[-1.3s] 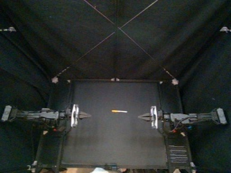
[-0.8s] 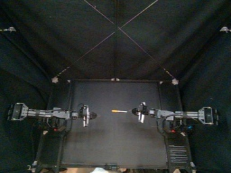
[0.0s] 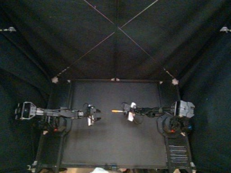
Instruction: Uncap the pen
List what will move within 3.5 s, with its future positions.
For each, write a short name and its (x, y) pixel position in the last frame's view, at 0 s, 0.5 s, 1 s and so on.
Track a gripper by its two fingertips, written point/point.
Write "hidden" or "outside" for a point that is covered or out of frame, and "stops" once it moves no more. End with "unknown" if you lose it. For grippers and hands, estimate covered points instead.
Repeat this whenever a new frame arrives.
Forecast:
white pen with orange cap: (119, 111) (119, 111) (117, 111) (113, 112) (111, 113) (109, 113) stops
left gripper: (101, 111)/(101, 118) (101, 110)/(102, 118) (102, 110)/(103, 117) (103, 109)/(103, 116) (103, 108)/(104, 115) stops
right gripper: (123, 109)/(122, 115) (122, 110)/(121, 113) (120, 111)/(120, 112) (118, 112)/(118, 114) (116, 113)/(116, 115) stops

